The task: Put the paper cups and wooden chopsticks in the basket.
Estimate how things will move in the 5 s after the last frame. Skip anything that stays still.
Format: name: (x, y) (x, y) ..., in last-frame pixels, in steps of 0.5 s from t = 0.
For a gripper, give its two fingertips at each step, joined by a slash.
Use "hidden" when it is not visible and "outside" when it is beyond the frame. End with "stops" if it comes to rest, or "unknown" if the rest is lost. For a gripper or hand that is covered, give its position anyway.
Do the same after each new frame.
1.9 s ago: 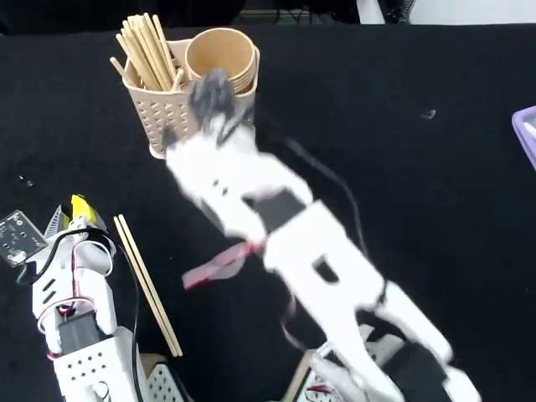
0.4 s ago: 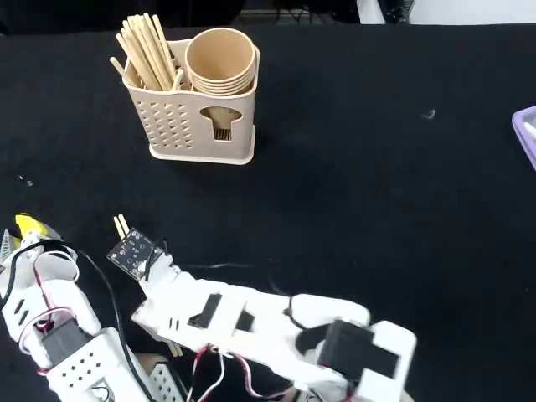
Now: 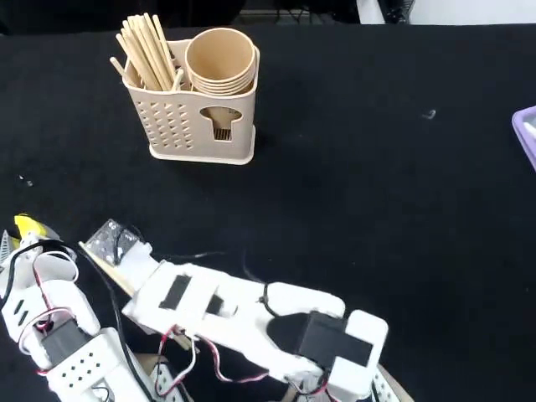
wooden chopstick: (134, 295) (137, 291) (137, 291) (142, 285) (152, 273) (163, 265) (157, 273) (157, 272) (159, 269) (159, 269) (171, 251)
wooden chopstick: (140, 292) (151, 289) (151, 289) (154, 285) (162, 275) (173, 269) (167, 281) (164, 282) (165, 280) (165, 281) (178, 266)
right gripper: (151, 332)/(166, 313) (181, 283)/(193, 270) (157, 328)/(179, 304) (164, 315)/(181, 299) (174, 298)/(185, 289) (178, 290)/(188, 282) (171, 297)/(181, 287) (171, 296)/(180, 287) (173, 292)/(180, 284) (173, 291)/(179, 284) (185, 276)/(191, 269)

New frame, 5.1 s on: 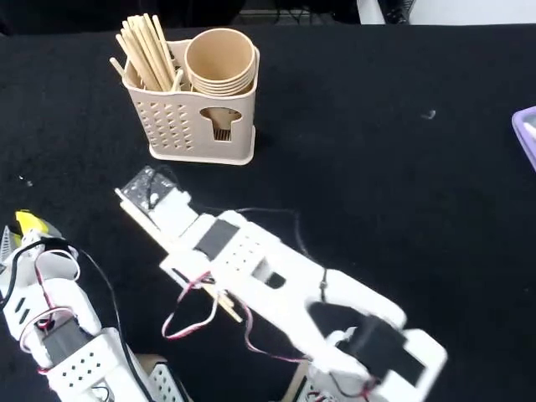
wooden chopstick: (174, 247) (167, 167) (153, 69) (145, 22) (144, 52) (143, 81) (143, 87) stops
wooden chopstick: (181, 262) (172, 184) (157, 82) (148, 31) (147, 57) (147, 83) (147, 88) stops
left gripper: (7, 225)/(17, 211) (23, 218)/(35, 205) (32, 215)/(44, 204) (41, 214)/(53, 204) (51, 216)/(61, 206) (60, 217)/(70, 209) (75, 221)/(85, 213) (92, 226)/(101, 218) (108, 230)/(118, 223) (101, 228)/(112, 221) (89, 225)/(100, 218)
right gripper: (188, 272)/(193, 265) (183, 211)/(193, 206) (154, 85)/(168, 79) (143, 24)/(160, 17) (162, 59)/(176, 52) (181, 94)/(193, 88) (225, 147)/(235, 141) (275, 204)/(284, 200) (325, 261)/(334, 258) (336, 273)/(345, 270) (338, 273)/(346, 271)

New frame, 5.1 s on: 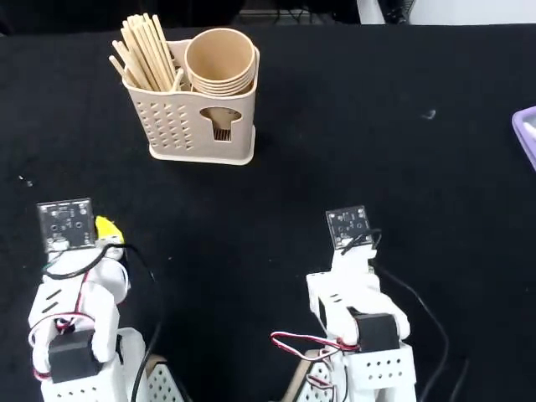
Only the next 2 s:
left gripper: (86, 224)/(98, 217) (105, 248)/(115, 242) (126, 275)/(136, 271) stops

